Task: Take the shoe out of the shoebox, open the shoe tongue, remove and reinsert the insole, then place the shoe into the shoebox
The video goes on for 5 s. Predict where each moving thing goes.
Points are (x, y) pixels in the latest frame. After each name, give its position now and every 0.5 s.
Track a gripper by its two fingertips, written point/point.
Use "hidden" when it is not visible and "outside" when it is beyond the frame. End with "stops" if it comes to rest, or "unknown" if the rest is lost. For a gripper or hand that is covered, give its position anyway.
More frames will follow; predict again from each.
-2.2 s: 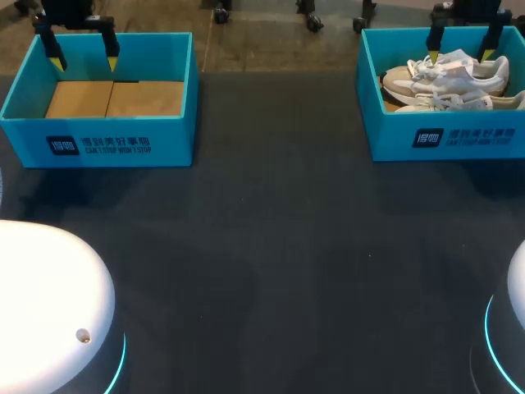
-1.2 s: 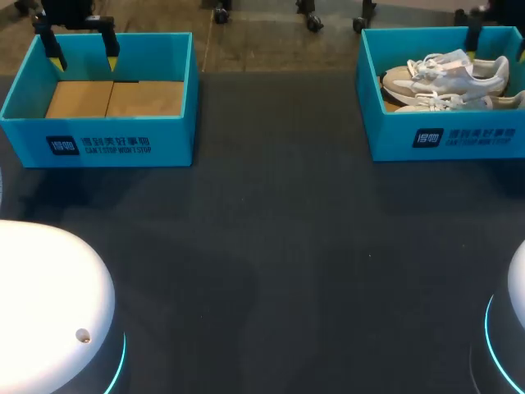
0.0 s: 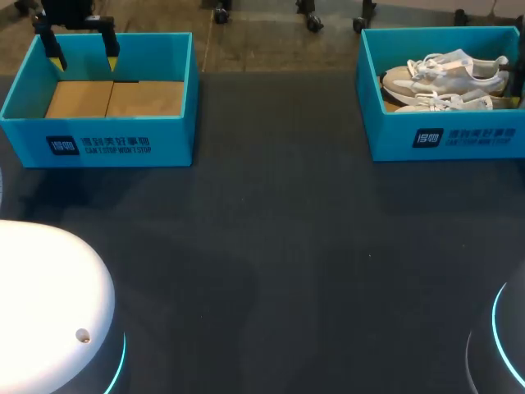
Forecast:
white sneaker: (459, 108) (457, 101) (456, 89) (456, 70) (456, 52) (438, 55) (407, 73) (375, 100) (347, 134) (326, 164) (309, 188)
black insole: hidden hidden hidden hidden hidden hidden hidden hidden (339, 154) (329, 168) (313, 192)
robot's right gripper: (517, 106)/outside (523, 113)/outside outside outside outside outside (484, 52)/(489, 51) (452, 78)/(457, 77) (428, 114)/(433, 113) (401, 149)/(406, 148) (389, 176)/(395, 175)

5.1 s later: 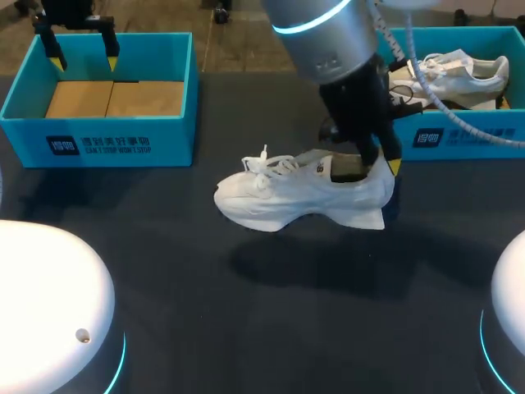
white sneaker: (306, 193) (297, 198) (296, 209) (289, 227) (278, 244) stops
black insole: (309, 196) (301, 202) (299, 213) (293, 229) (282, 245) (281, 248) stops
robot's right gripper: (389, 175)/(394, 174) (380, 177)/(384, 175) (373, 195)/(377, 194) (362, 206)/(367, 205) (350, 221)/(354, 220) (348, 232)/(352, 231) (329, 228)/(362, 222) (315, 206)/(361, 193) (318, 199)/(357, 170) (328, 203)/(349, 164) (337, 204)/(348, 165)

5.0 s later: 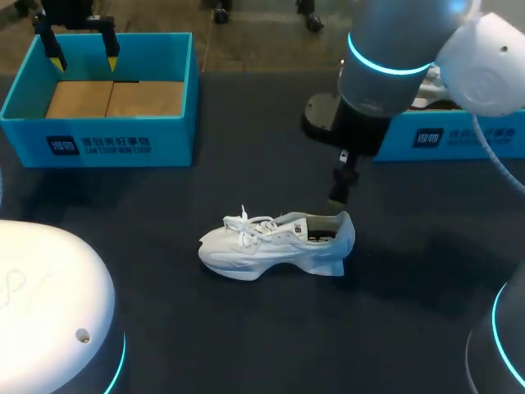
robot's right gripper: (337, 203)/(348, 165) (355, 213)/(358, 174) (377, 218)/(377, 179) (395, 233)/(393, 195) (399, 245)/(398, 207) (396, 258)/(394, 219) (395, 260)/(394, 223) (391, 260)/(390, 223) (363, 262)/(365, 226) (345, 264)/(346, 228) (327, 265)/(328, 229)

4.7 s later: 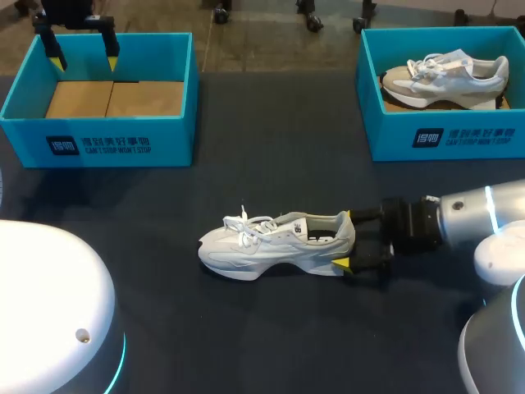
robot's left gripper: (68, 68)/(110, 68) (68, 68)/(110, 68) (68, 68)/(110, 68) (72, 72)/(115, 69) (97, 97)/(143, 95) (135, 121)/(183, 121) (174, 155)/(223, 155) (210, 178)/(257, 181) (248, 192)/(294, 197) (266, 208)/(310, 214) (260, 222)/(302, 228)
robot's right gripper: (335, 263)/(337, 227) (323, 266)/(324, 231) (320, 263)/(321, 232) stops

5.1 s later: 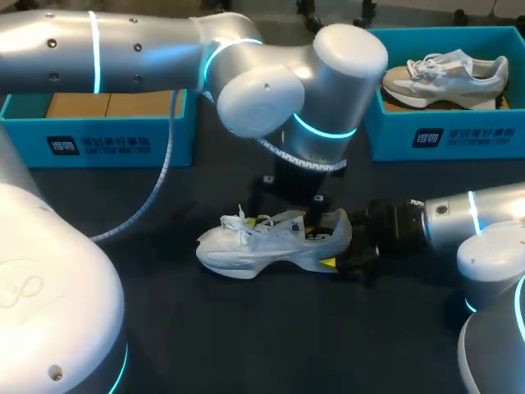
robot's left gripper: (256, 224)/(298, 230) (243, 227)/(285, 232) (240, 219)/(270, 222) (234, 211)/(235, 211) (208, 219)/(209, 219) (195, 237)/(201, 238) (191, 221)/(229, 225) (207, 180)/(248, 199) (230, 153)/(253, 181) (265, 173)/(266, 177) (274, 208)/(274, 208)

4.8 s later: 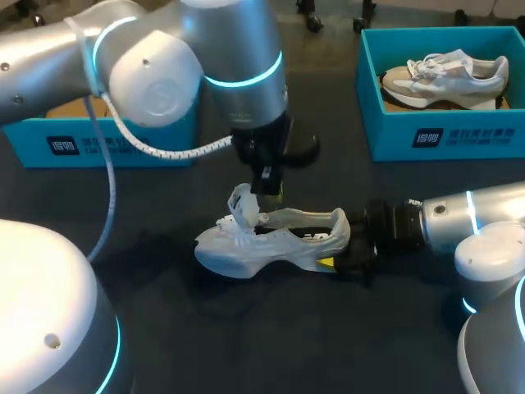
black insole: (276, 245) (276, 245) (276, 245) (276, 245) (276, 245) (276, 245) (276, 245) (276, 245) (276, 241) (278, 234) (280, 228)
robot's left gripper: (276, 196)/(276, 196) (282, 208)/(282, 208) (282, 207)/(282, 207) (289, 210)/(289, 210) (300, 228)/(300, 228) (296, 243)/(296, 243) (297, 244)/(293, 255) (297, 241)/(293, 256) (293, 243)/(293, 244) (289, 228)/(289, 228) (288, 217)/(288, 217)

